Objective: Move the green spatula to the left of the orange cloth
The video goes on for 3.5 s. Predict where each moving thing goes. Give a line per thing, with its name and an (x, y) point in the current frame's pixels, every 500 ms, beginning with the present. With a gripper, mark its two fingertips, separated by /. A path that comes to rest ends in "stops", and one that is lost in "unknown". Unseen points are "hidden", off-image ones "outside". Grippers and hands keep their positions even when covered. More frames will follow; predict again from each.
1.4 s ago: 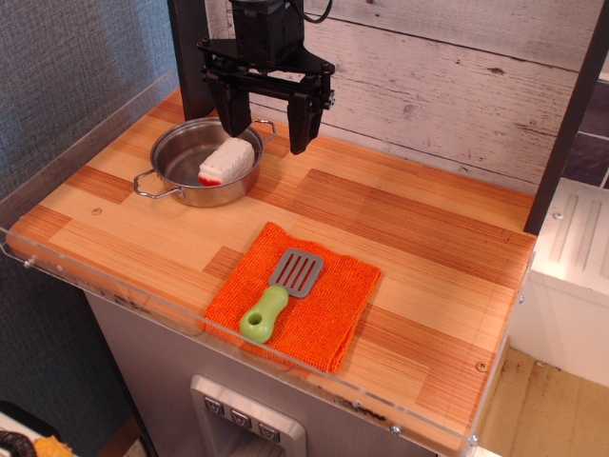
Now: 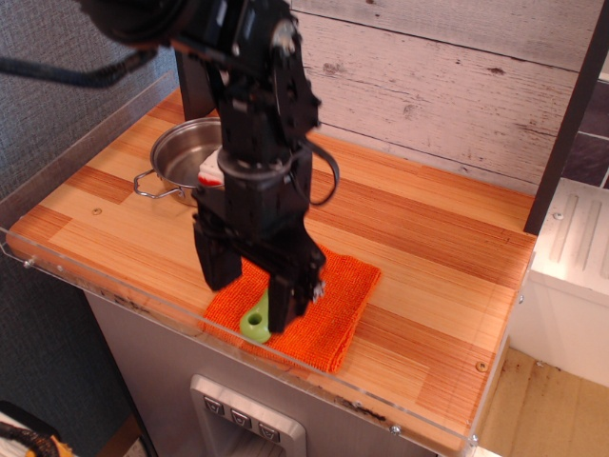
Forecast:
green-handled spatula: (282, 293) (282, 293) (282, 293) (281, 293) (278, 290) (234, 249) (196, 249) (194, 249)
black robot gripper: (217, 288)/(280, 330) (225, 301)/(286, 344) (226, 305)/(286, 347) (232, 311)/(274, 339) (238, 316)/(265, 336) (193, 274)/(223, 292) (155, 274)/(184, 288) (144, 268)/(196, 294)

